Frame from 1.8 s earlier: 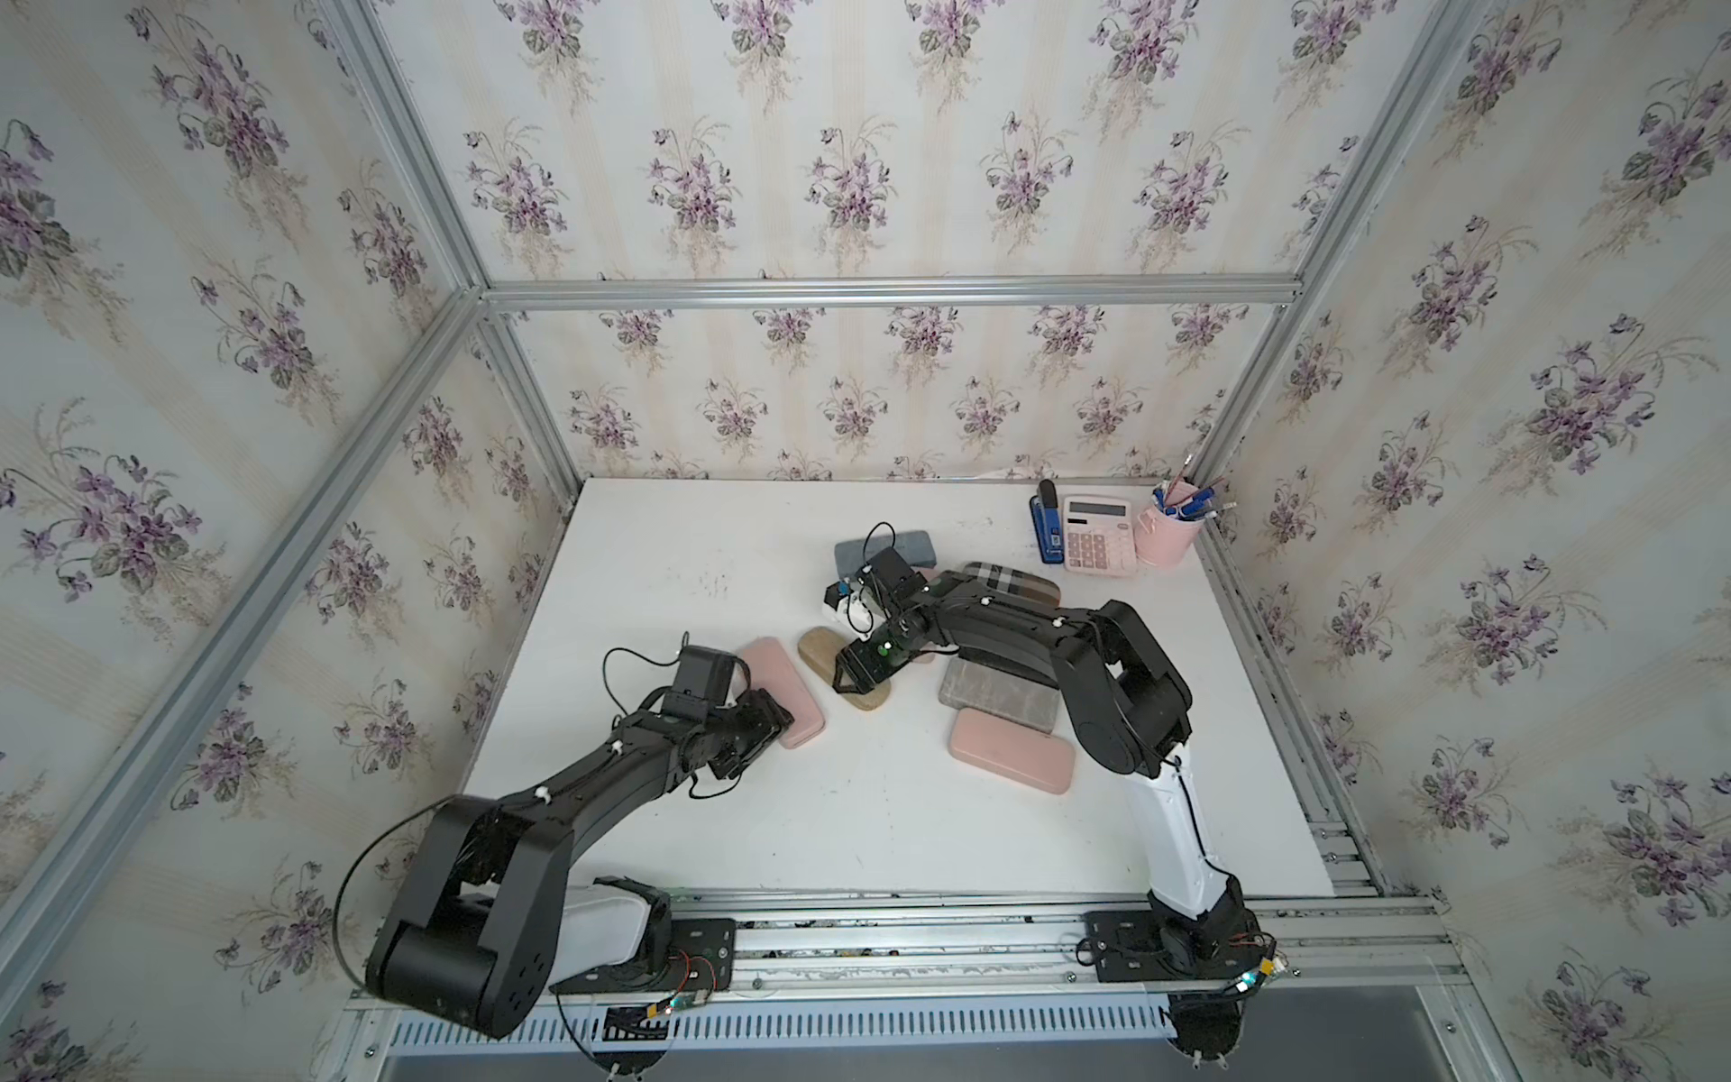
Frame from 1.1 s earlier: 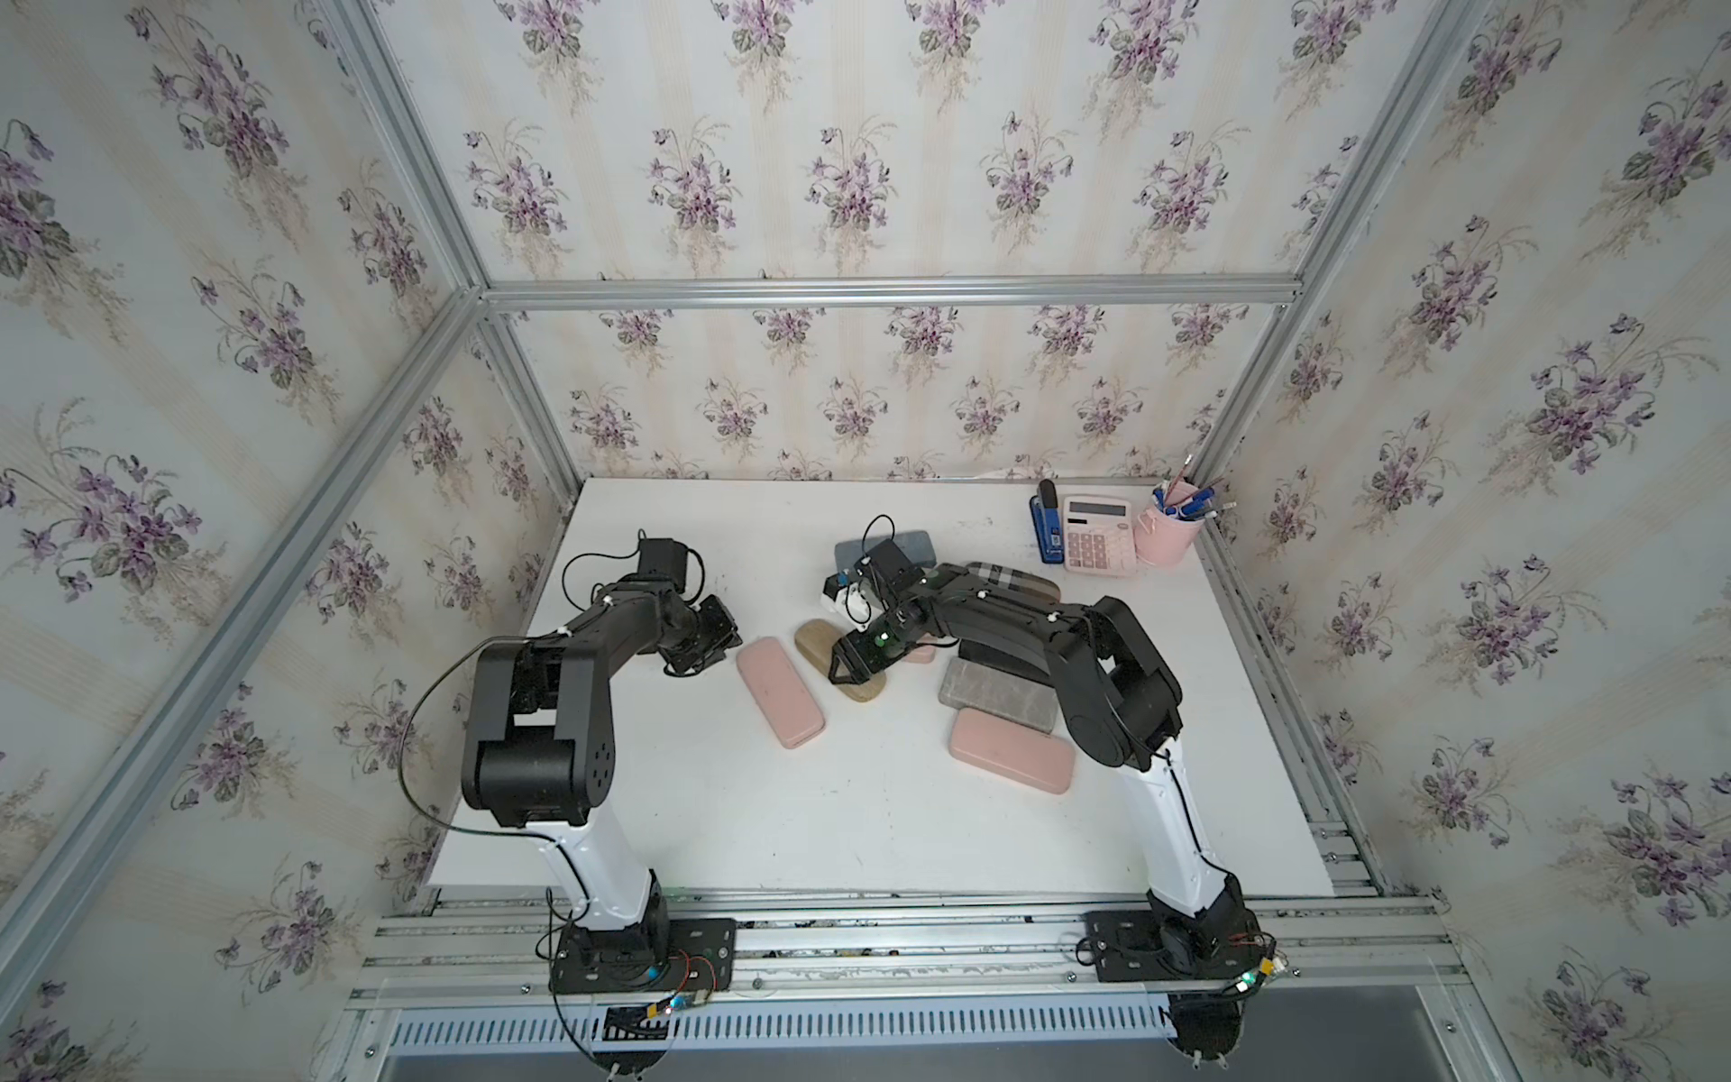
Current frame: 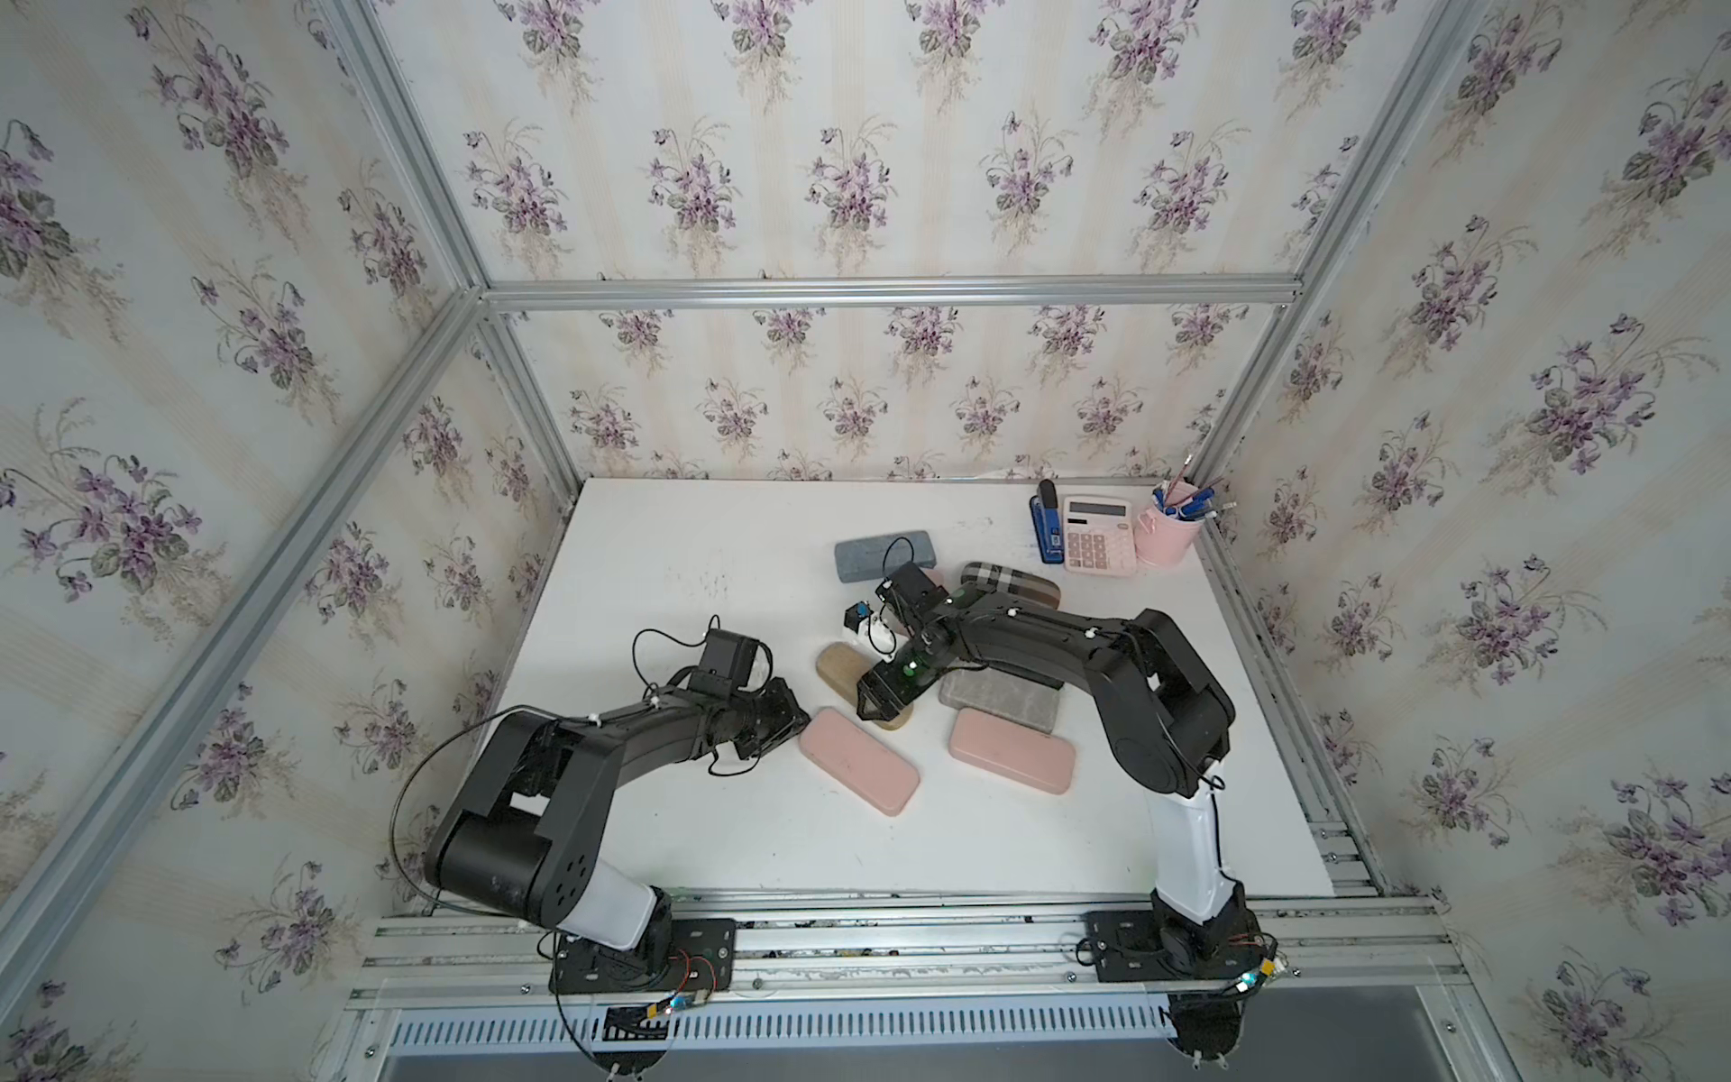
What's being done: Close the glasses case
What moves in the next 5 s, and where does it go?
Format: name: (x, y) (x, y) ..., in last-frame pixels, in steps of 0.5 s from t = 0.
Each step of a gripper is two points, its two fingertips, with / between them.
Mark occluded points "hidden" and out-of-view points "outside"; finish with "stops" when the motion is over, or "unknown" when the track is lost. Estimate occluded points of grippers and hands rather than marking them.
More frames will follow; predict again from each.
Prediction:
pink glasses case: (912, 617) (912, 617) (911, 617) (910, 617) (902, 621) (882, 636) (883, 637) (887, 638) (893, 641) (900, 647) (897, 654)
robot's left gripper: (801, 727)/(809, 722) (743, 686)/(789, 658) (784, 636)/(806, 623) (824, 645)/(840, 637) (816, 672)/(836, 663) (778, 632)/(816, 612) (757, 615)/(793, 591) (750, 628)/(786, 601) (746, 631)/(782, 604) (745, 632)/(781, 605) (758, 620)/(794, 592)
robot's right gripper: (861, 712)/(893, 686) (881, 614)/(924, 607) (892, 610)/(936, 608) (899, 604)/(941, 603) (883, 616)/(916, 606) (873, 636)/(899, 615) (865, 624)/(899, 601) (851, 641)/(899, 618) (864, 643)/(901, 616) (889, 660)/(915, 630) (878, 673)/(905, 634)

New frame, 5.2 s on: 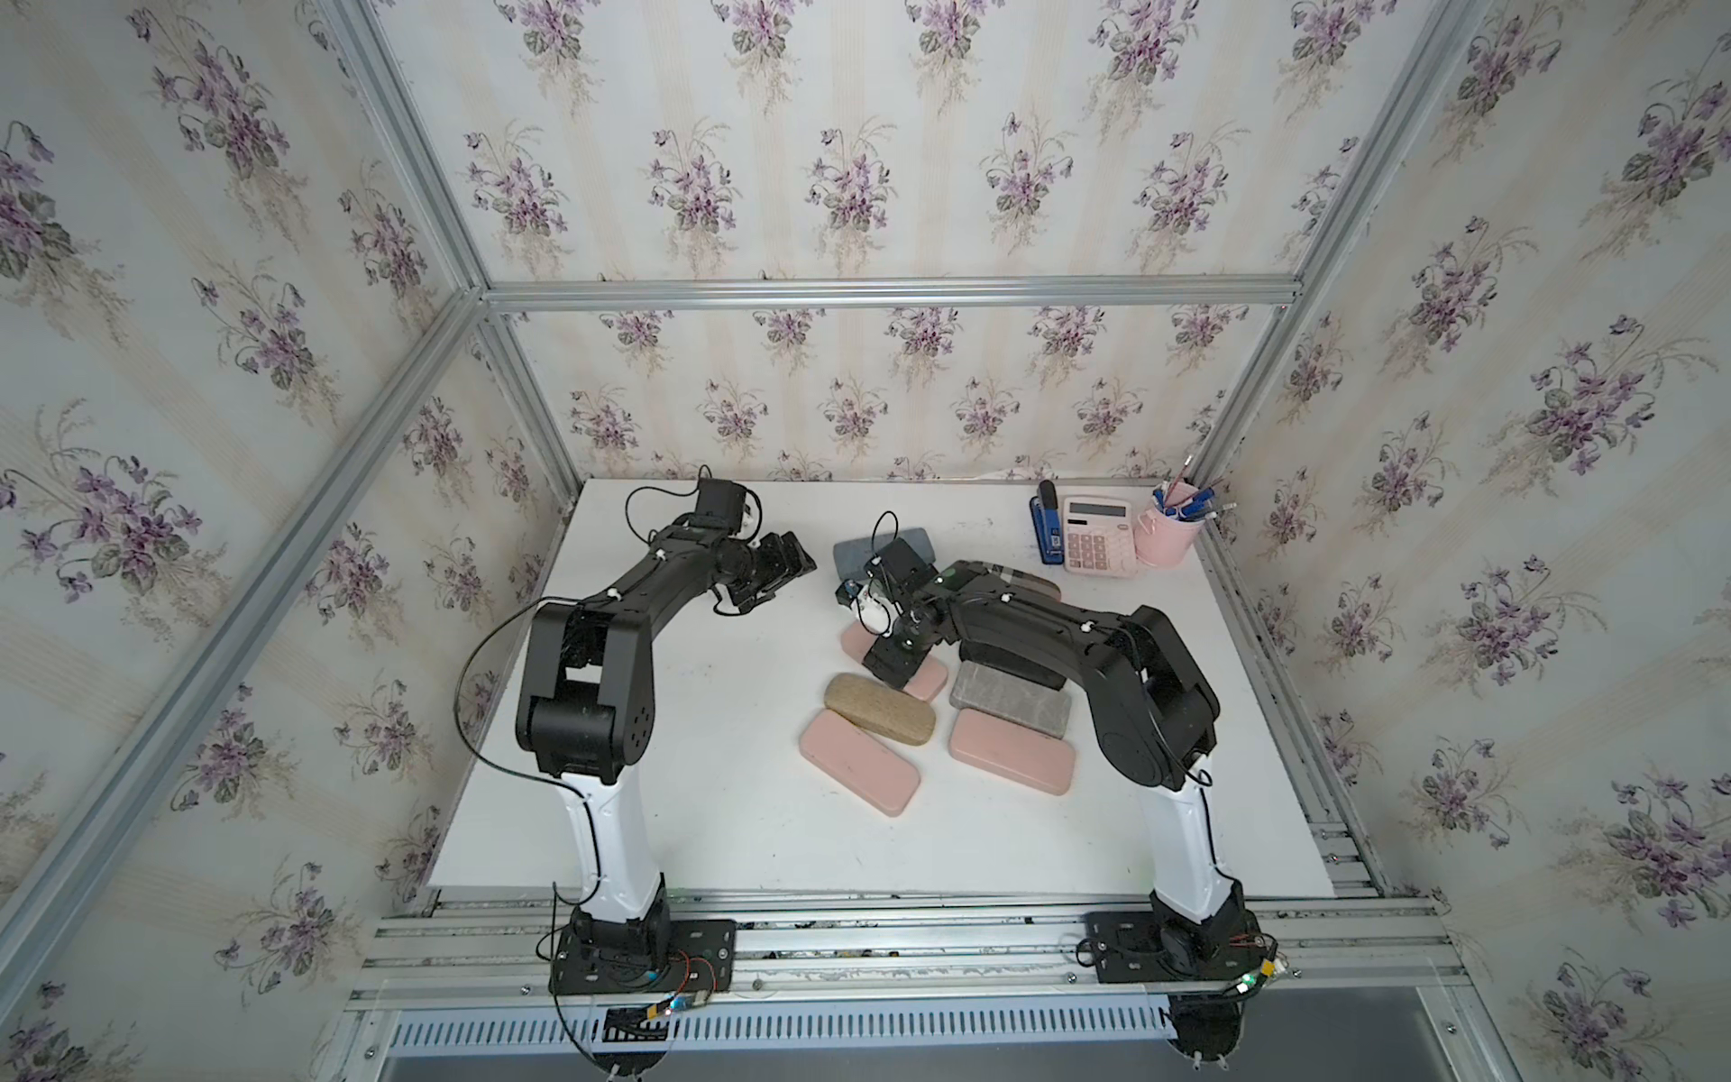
blue-grey glasses case: (884, 555) (884, 555) (884, 555) (884, 557) (895, 566) (906, 577) (908, 583) (907, 585) (906, 587) (898, 598) (884, 606)
robot's left gripper: (774, 590)/(812, 564) (819, 528)/(858, 514) (826, 527)/(871, 517) (865, 531)/(903, 528) (895, 540)/(934, 544) (900, 570)/(938, 580) (885, 580)/(925, 594) (821, 551)/(879, 556) (780, 630)/(825, 628) (774, 659)/(820, 656) (768, 695)/(814, 691)
robot's right gripper: (878, 672)/(906, 629) (909, 605)/(951, 581) (925, 623)/(970, 610) (944, 634)/(989, 621) (957, 637)/(1004, 624) (955, 632)/(1003, 625) (953, 567)/(998, 571) (915, 544)/(945, 548) (896, 526)/(909, 529) (902, 553)/(915, 556) (916, 580)/(928, 581)

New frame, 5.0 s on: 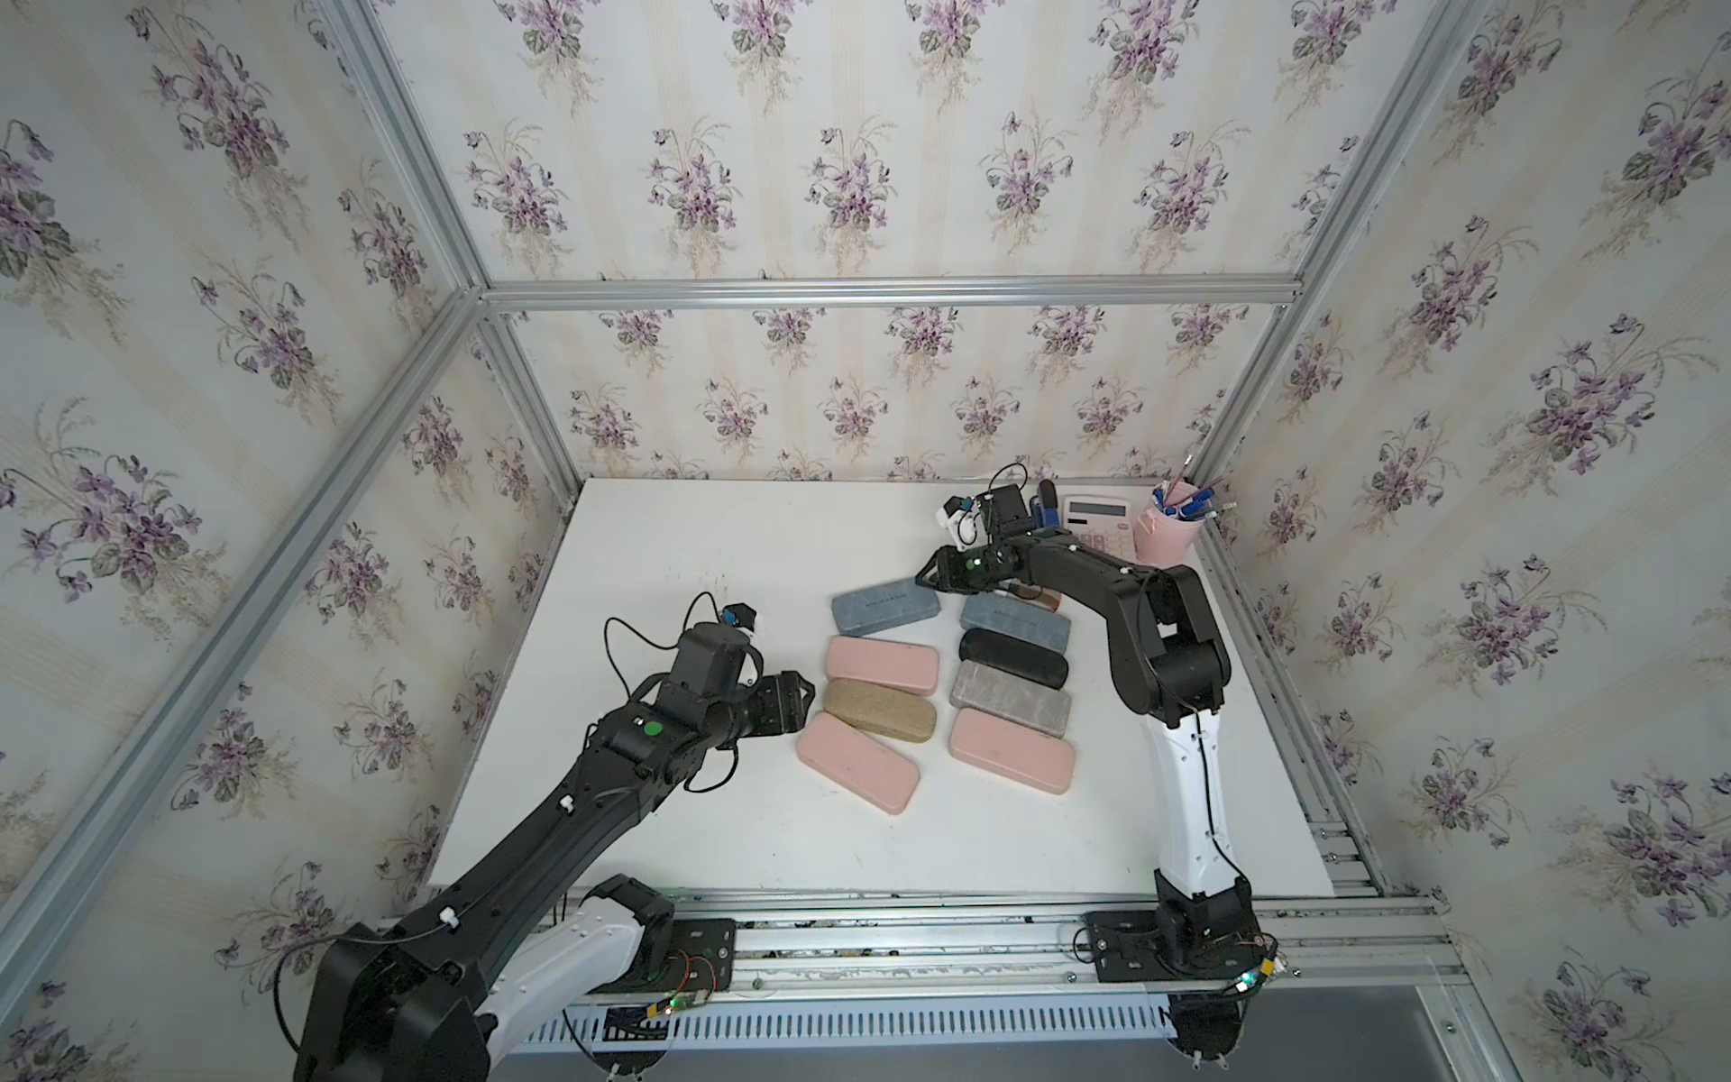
robot's left gripper: (768, 695)/(814, 691) (791, 767)/(836, 765) (851, 804)/(878, 803) (870, 780)/(901, 777) (869, 756)/(912, 755) (727, 683)/(795, 668) (652, 669)/(721, 642) (608, 663)/(677, 636) (629, 645)/(696, 631) (655, 626)/(719, 621) (656, 625)/(721, 621)
robot's right gripper: (916, 580)/(928, 581) (925, 595)/(938, 596) (1031, 584)/(1052, 590) (1057, 648)/(1078, 657) (1076, 653)/(1099, 665) (1104, 666)/(1129, 688) (1119, 632)/(1162, 669) (1166, 646)/(1226, 682) (1118, 638)/(1187, 652) (1122, 606)/(1190, 623) (1119, 615)/(1186, 631)

